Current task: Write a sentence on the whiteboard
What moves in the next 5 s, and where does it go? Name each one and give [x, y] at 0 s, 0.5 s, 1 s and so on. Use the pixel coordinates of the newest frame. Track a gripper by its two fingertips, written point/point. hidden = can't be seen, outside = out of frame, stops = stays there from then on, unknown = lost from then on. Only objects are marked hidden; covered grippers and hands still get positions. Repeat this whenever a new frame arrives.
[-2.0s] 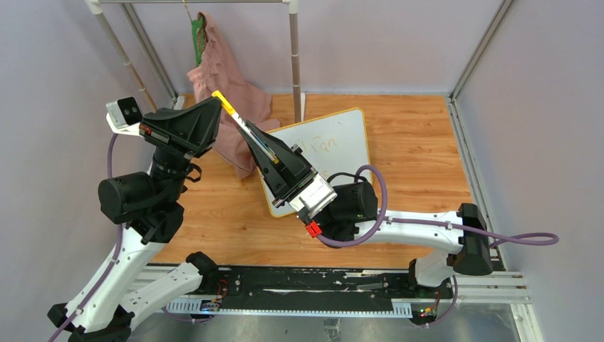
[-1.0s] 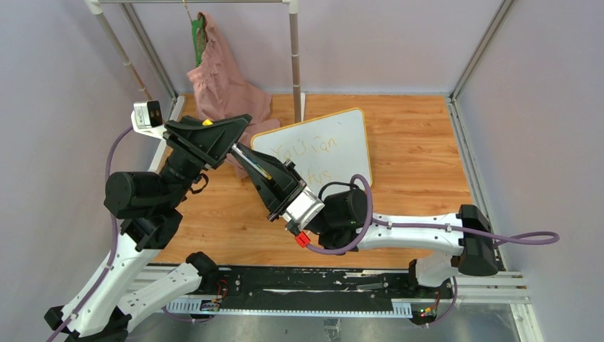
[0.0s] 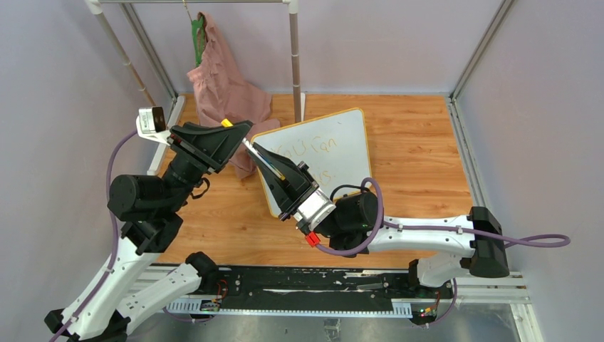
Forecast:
white marker with yellow cap: [254, 149] [257, 150] [257, 149] [256, 155] [263, 186] [265, 197] [267, 199] [271, 200] [274, 202] [274, 203] [296, 195]
robot's left gripper: [252, 121]/[249, 122] [254, 124]/[253, 124] [255, 122]/[254, 122] [252, 126]/[254, 128] [275, 172]/[277, 174] [277, 180]/[278, 182] [271, 180]/[272, 183] [260, 181]/[264, 195] [267, 178]/[272, 189] [269, 182]/[270, 183] [265, 179]/[273, 192]
robot's right gripper: [248, 149]/[251, 146] [252, 151]/[255, 148] [251, 172]/[276, 144] [302, 193]/[322, 152] [289, 222]/[300, 193] [271, 223]/[280, 203] [260, 209]/[262, 206] [269, 211]/[270, 210] [271, 213]/[272, 212] [272, 214]/[272, 213] [279, 213]/[279, 212]

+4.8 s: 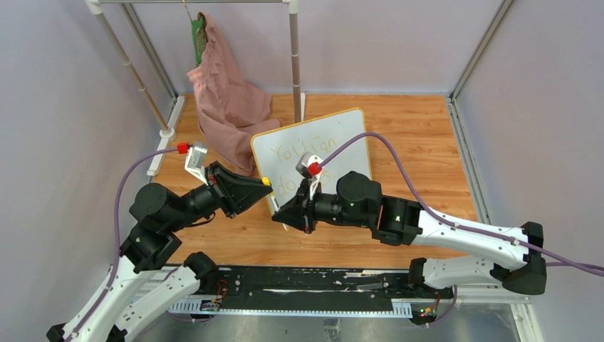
white marker with yellow cap: [276, 204] [336, 179] [400, 176] hidden hidden [401, 180] [397, 183] stops
robot's left gripper: [271, 184]/[272, 186] [234, 169]/[255, 181] [221, 167]/[251, 171] [223, 179]/[252, 185] stops
robot's right gripper: [273, 215]/[274, 214] [333, 190]/[334, 189] [397, 190]/[398, 190] [407, 201]/[408, 201] [407, 191]/[407, 191] [402, 188]/[402, 188] [397, 190]/[398, 190] [395, 192]/[396, 192] stops

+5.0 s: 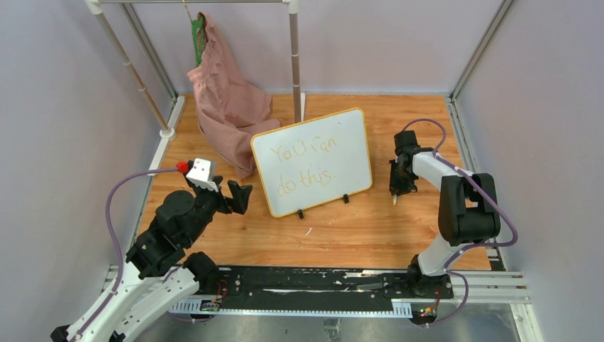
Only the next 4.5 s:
robot's left gripper: [223, 177]/[251, 184] [224, 177]/[252, 185] [224, 177]/[252, 185] [220, 176]/[249, 181] [214, 181]/[243, 173] [206, 180]/[235, 169] [216, 116]/[251, 117] [208, 82]/[244, 85] [202, 103]/[238, 107] [183, 110]/[219, 110]
robot's right gripper: [394, 194]/[398, 194] [395, 194]/[399, 195] [395, 193]/[403, 194] [402, 174]/[412, 175] [414, 178]/[428, 182] [393, 165]/[411, 169] [366, 106]/[395, 104] [424, 73]/[468, 72] [416, 99]/[464, 97] [429, 124]/[473, 119]

